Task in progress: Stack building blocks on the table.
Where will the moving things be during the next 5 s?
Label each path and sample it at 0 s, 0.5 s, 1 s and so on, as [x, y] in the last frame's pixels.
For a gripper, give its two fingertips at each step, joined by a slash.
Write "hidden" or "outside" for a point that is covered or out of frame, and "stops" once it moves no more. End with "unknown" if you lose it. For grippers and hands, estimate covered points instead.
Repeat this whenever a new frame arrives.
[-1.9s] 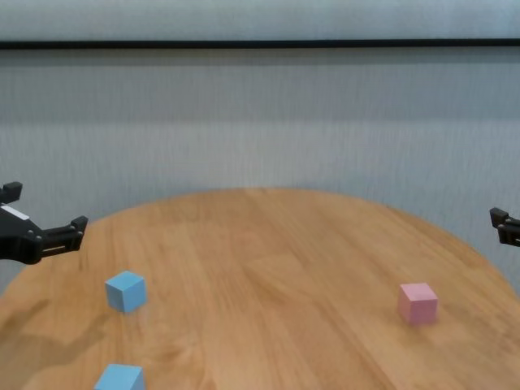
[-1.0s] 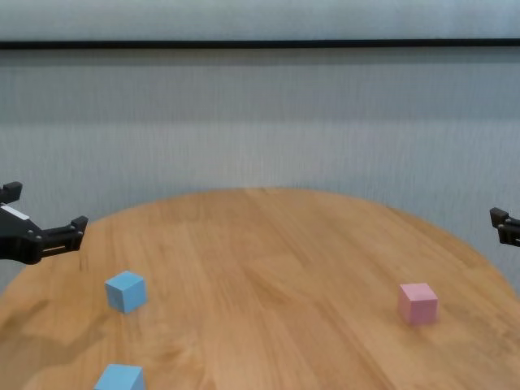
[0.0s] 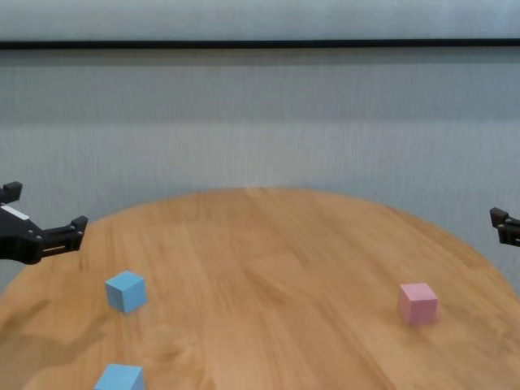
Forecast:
robot's left gripper: [16, 182]/[78, 215] [16, 182]/[78, 215] [16, 182]/[78, 215] [11, 180]/[72, 214] outside/[58, 211] [1, 172]/[58, 210] [8, 163]/[63, 202] [31, 161]/[78, 205] [51, 185]/[87, 236] [57, 206]/[87, 260] [63, 216]/[95, 269]

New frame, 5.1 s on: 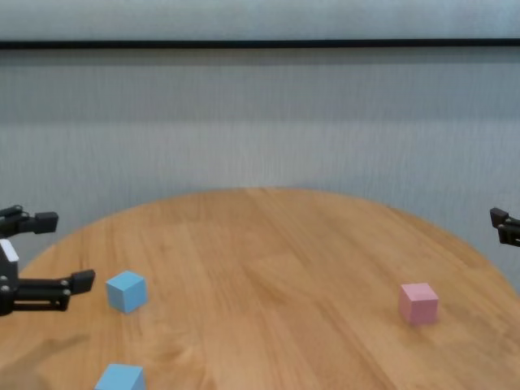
robot's left gripper: [65, 218]/[97, 271] [82, 237]/[115, 293] [95, 268]/[125, 326] [96, 293]/[124, 353] [98, 306]/[124, 369] [105, 318]/[129, 383] [116, 325]/outside [123, 329]/outside [124, 337]/outside [127, 341]/outside [132, 343]/outside

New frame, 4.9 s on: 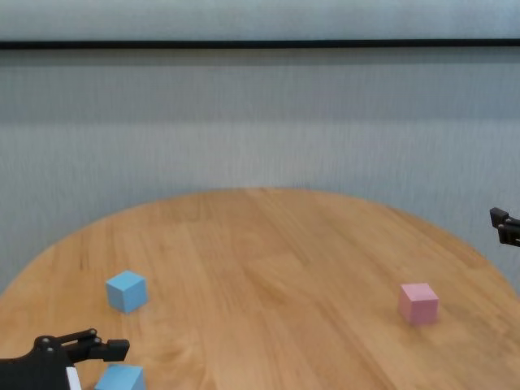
light blue cube: [120, 388] [121, 388] [124, 388] [125, 388] [131, 388] [149, 375] [167, 361] [212, 344] [258, 327] [267, 329] [277, 332]
robot's left gripper: [132, 343]/outside [134, 347]/outside [135, 351]/outside [137, 354]/outside [142, 362]/outside [148, 358]/[160, 388] [173, 331]/[185, 356] [218, 311]/[231, 336] [255, 300]/[269, 324] [274, 302]/[288, 326] [281, 305]/[295, 328]

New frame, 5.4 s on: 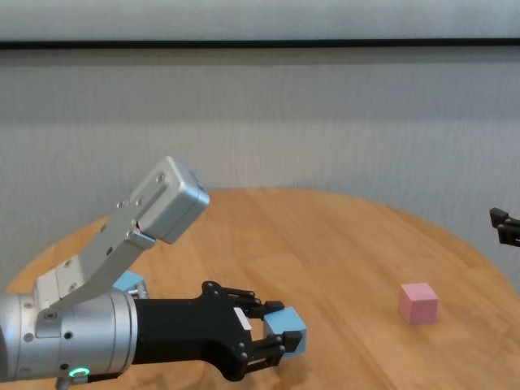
light blue cube: [284, 333] [281, 338] [278, 343] [275, 347] [273, 350] stops
robot's left gripper: [283, 304]/[297, 327] [281, 309]/[295, 332] [278, 314]/[292, 337] [273, 306]/[293, 339] [261, 265]/[292, 311] [231, 218]/[269, 264] [209, 210]/[245, 255] stops
robot's right gripper: [491, 216]/outside [491, 216]/outside [491, 216]/outside [491, 216]/outside [491, 216]/outside [491, 216]/outside [494, 212]/outside [502, 194]/outside [489, 174]/outside [484, 209]/outside [482, 252]/outside

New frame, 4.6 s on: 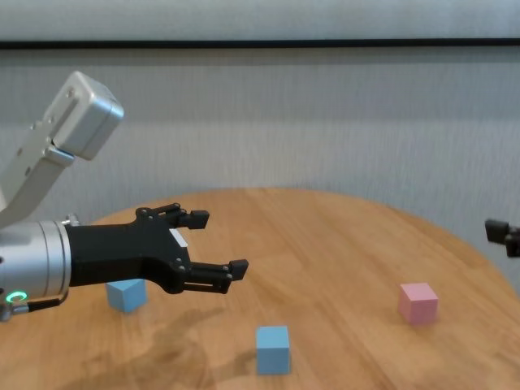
robot's right gripper: [485, 220]/outside [480, 256]/outside [466, 267]/[509, 231] [445, 274]/[487, 239] [436, 284]/[477, 249] [435, 292]/[475, 256] [431, 302]/[470, 261] [427, 310]/[464, 268] [420, 310]/[457, 269] [406, 303]/[444, 265] [400, 304]/[439, 269]

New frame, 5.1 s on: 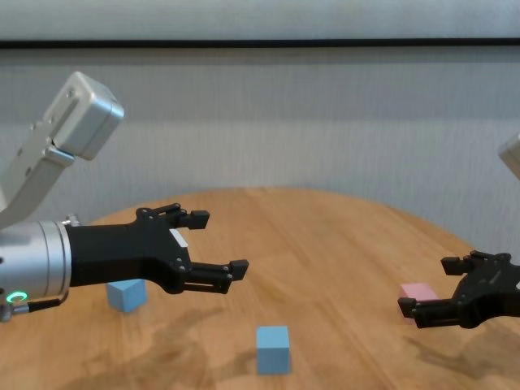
pink cube: [418, 304] [418, 304] [418, 304] [418, 304] [418, 304] [418, 304] [418, 304] [416, 301] [416, 290] [396, 266] [364, 250]
robot's right gripper: [399, 306]/[439, 270] [399, 315]/[439, 280] [400, 322]/[440, 286] [397, 322]/[437, 286] [391, 320]/[431, 285] [390, 321]/[428, 286] [395, 314]/[425, 288] [404, 305]/[423, 290] [409, 295]/[424, 282] [391, 272]/[406, 258] [335, 254]/[349, 239]

